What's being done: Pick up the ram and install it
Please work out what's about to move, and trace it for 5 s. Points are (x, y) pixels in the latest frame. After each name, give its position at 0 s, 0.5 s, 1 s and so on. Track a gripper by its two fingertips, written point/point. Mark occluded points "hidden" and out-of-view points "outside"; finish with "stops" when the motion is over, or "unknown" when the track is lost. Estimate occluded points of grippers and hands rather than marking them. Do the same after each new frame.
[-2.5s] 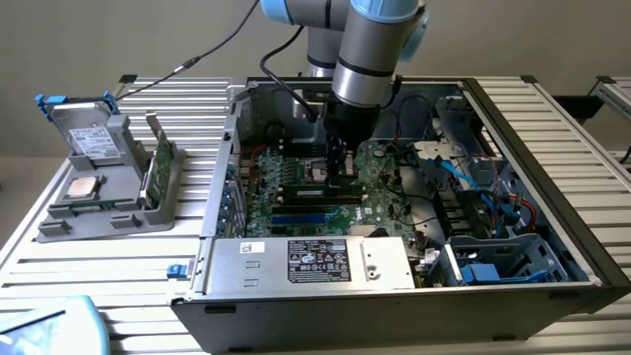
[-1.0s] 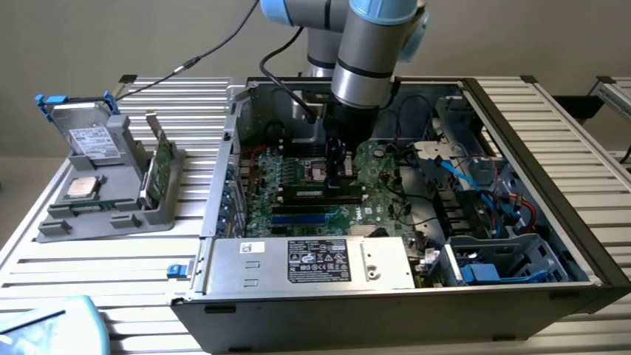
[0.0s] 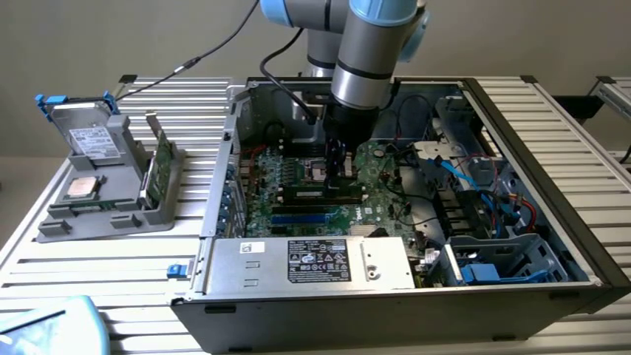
gripper: (328, 191)/(329, 192) (328, 191)/(328, 192) (328, 191)/(328, 192) (328, 190)/(329, 194) (327, 185)/(330, 198) (327, 183)/(331, 199) (327, 183)/(331, 199) (326, 183)/(330, 199) stops

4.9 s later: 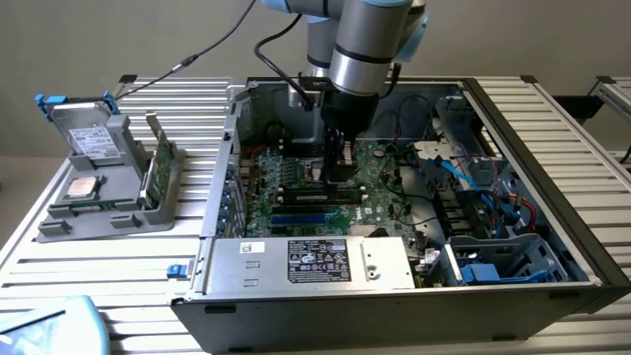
gripper: (325, 177)/(329, 190) (326, 179)/(328, 183) (327, 178)/(327, 178) (331, 178)/(331, 178) (329, 178)/(329, 178) (327, 178)/(327, 179) (327, 179)/(327, 179) (327, 179)/(327, 179) (327, 179)/(327, 179) (330, 179)/(330, 179) (338, 179)/(338, 179)

